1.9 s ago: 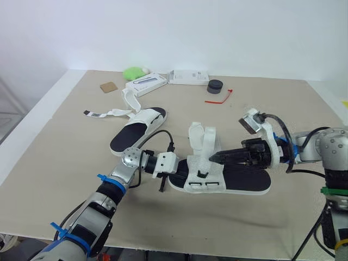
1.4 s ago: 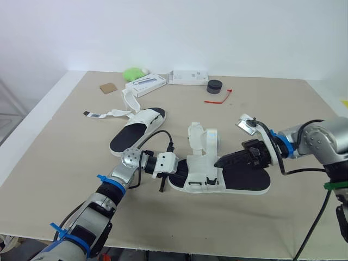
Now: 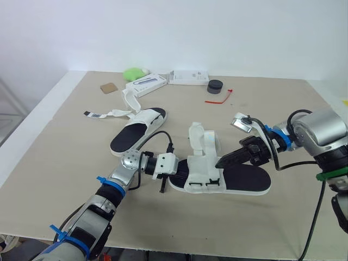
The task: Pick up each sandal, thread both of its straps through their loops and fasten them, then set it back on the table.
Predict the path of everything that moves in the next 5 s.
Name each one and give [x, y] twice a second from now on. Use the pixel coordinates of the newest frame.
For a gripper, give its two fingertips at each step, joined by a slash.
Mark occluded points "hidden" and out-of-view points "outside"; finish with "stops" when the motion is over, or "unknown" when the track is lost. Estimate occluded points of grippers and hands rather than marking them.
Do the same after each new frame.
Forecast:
right gripper: [215, 167]/[216, 165] [210, 170]/[211, 168] [211, 170]/[212, 168] [211, 170]/[212, 167] [216, 171]/[217, 168] [214, 170]/[215, 168] [212, 176]/[213, 173] [214, 187]/[216, 184] [222, 201]/[223, 192] [229, 215]/[229, 200] [223, 215]/[223, 204]

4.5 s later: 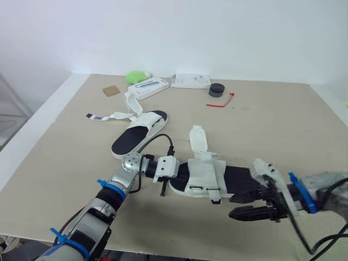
right gripper: [229, 215]/[229, 200] [223, 215]/[223, 204] [217, 215]/[217, 208] [212, 211]/[212, 208] [209, 191]/[210, 188] [207, 170]/[207, 168] [207, 155]/[208, 153] [213, 140]/[215, 138] [214, 125]/[215, 124] [203, 127]/[204, 127] [196, 124]/[197, 124]

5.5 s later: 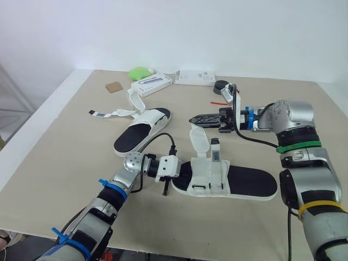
right gripper: [189, 121]/[190, 122] [189, 118]/[191, 119] [195, 118]/[197, 117] [197, 139]/[200, 136] [204, 170]/[207, 174] [228, 187]/[228, 165] [229, 213]/[228, 187] [222, 227]/[222, 206] [214, 218]/[218, 203] [204, 217]/[211, 204] [196, 219]/[203, 208]

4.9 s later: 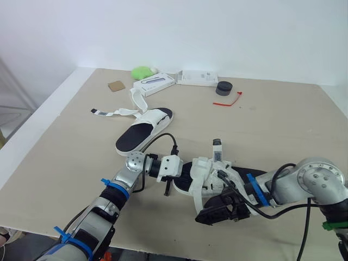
right gripper: [195, 220]/[204, 207] [197, 216]/[200, 212] [195, 177]/[196, 175] [197, 169]/[198, 167] [198, 173]/[199, 171] [195, 168]/[196, 166] [198, 173]/[199, 172] [197, 182]/[198, 180] [197, 188]/[199, 186] [199, 195]/[203, 183] [201, 192]/[208, 175]

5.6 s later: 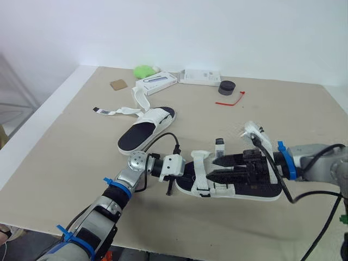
right gripper: [206, 177]/[213, 162] [198, 179]/[206, 167] [196, 174]/[198, 172] [196, 182]/[198, 179] [197, 189]/[199, 187] [206, 204]/[208, 192] [215, 218]/[218, 198] [207, 216]/[209, 202] [203, 212]/[204, 208] [199, 195]/[200, 193] [194, 160]/[196, 158]

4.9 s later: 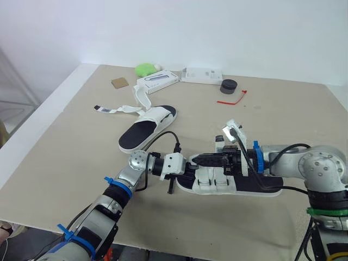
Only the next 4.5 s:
white and black strapped sandal: [227, 176] [227, 176] [226, 177] [226, 177] [224, 174] [222, 171] [225, 167] [270, 136] [279, 137] [288, 139]
left gripper: [207, 176]/[206, 179] [206, 176]/[205, 180] [205, 176]/[203, 180] [203, 176]/[202, 180] [183, 167]/[182, 170] [162, 157]/[162, 158] [150, 142]/[150, 144] [146, 138]/[147, 140] [148, 141]/[149, 143] [151, 143]/[151, 145]
right gripper: [192, 160]/[193, 159] [204, 157]/[206, 153] [216, 153]/[220, 148] [229, 149]/[235, 142] [223, 172]/[231, 155] [215, 192]/[226, 168] [214, 173]/[227, 160] [254, 129]/[267, 126] [257, 134]/[273, 130] [260, 139]/[279, 135]

